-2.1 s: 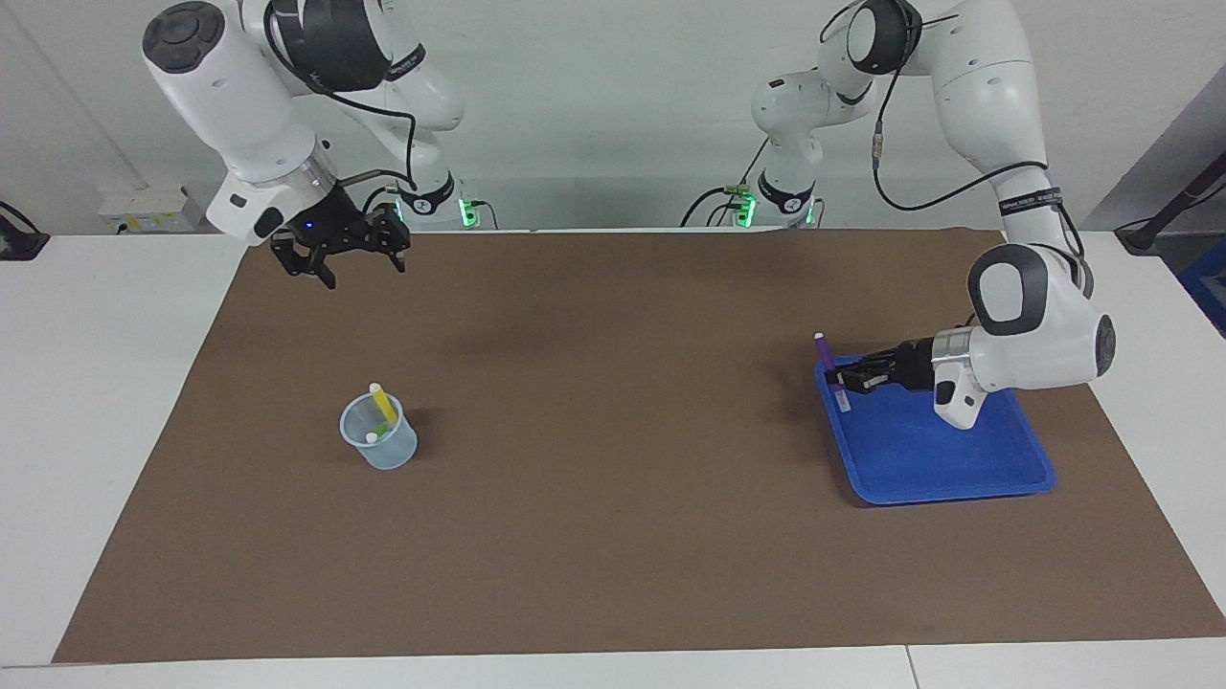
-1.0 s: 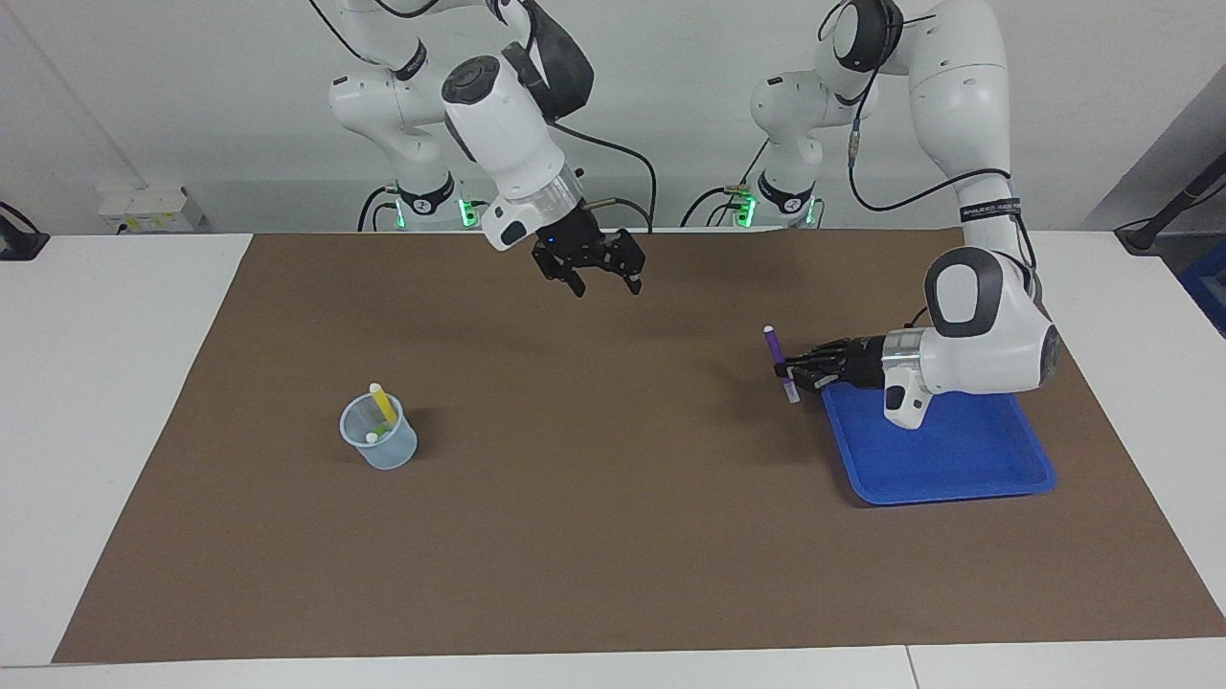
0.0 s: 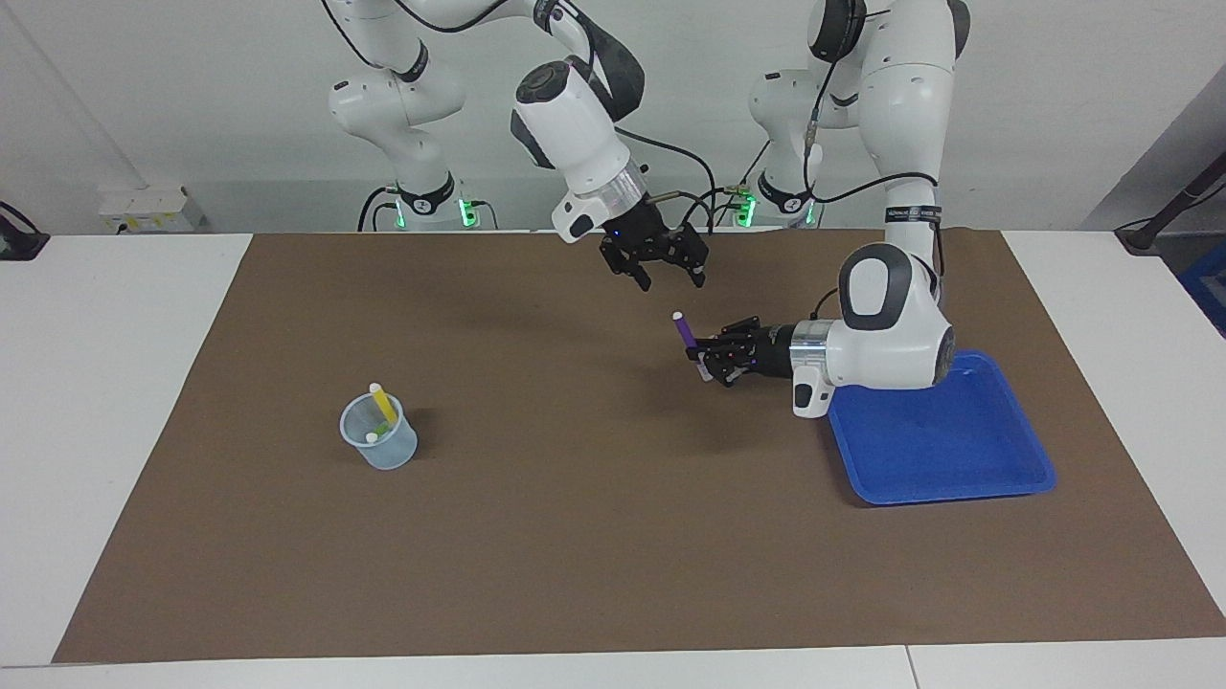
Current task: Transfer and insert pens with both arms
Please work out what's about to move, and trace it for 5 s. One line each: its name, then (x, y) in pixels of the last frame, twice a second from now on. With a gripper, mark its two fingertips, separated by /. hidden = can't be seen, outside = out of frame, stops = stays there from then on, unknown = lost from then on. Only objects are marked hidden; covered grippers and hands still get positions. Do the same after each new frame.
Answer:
purple pen: (692, 346) (684, 340) (678, 327) (672, 321) (670, 320) (665, 321) (596, 338) (525, 354) (370, 348) (329, 370) (353, 399)
robot's left gripper: (689, 356)/(693, 349) (681, 349)/(685, 342) (676, 335)/(680, 328) (670, 331)/(674, 324) (669, 331)/(673, 324) (670, 336)/(682, 316) (691, 340)/(719, 308) (740, 346)/(776, 319) (781, 351)/(832, 338) (826, 359)/(880, 350) (877, 332)/(937, 327)
robot's right gripper: (650, 288)/(700, 284) (651, 296)/(691, 294) (646, 307)/(680, 305) (653, 308)/(675, 307) (661, 307)/(671, 307) (661, 308)/(670, 307) (615, 318)/(625, 318) (510, 344)/(521, 342) (352, 332)/(364, 328) (312, 358)/(324, 353) (331, 380)/(343, 375)

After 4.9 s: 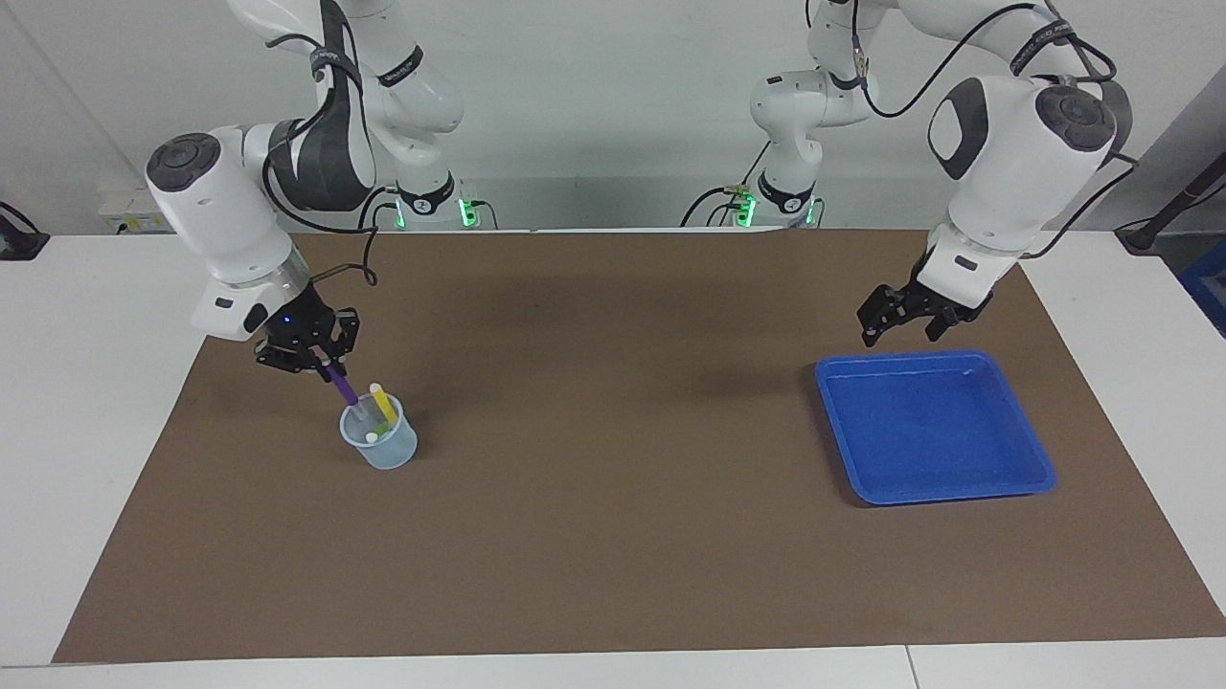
purple pen: (351, 396) (365, 415) (382, 440) stops
robot's left gripper: (872, 341)/(931, 335) (903, 280)/(967, 278) (922, 270)/(989, 271) (933, 252)/(1002, 252) (934, 249)/(1002, 248) stops
robot's right gripper: (329, 378)/(341, 373) (334, 386)/(356, 378) (301, 363)/(364, 344) (281, 275)/(350, 261) (272, 229)/(342, 217) stops

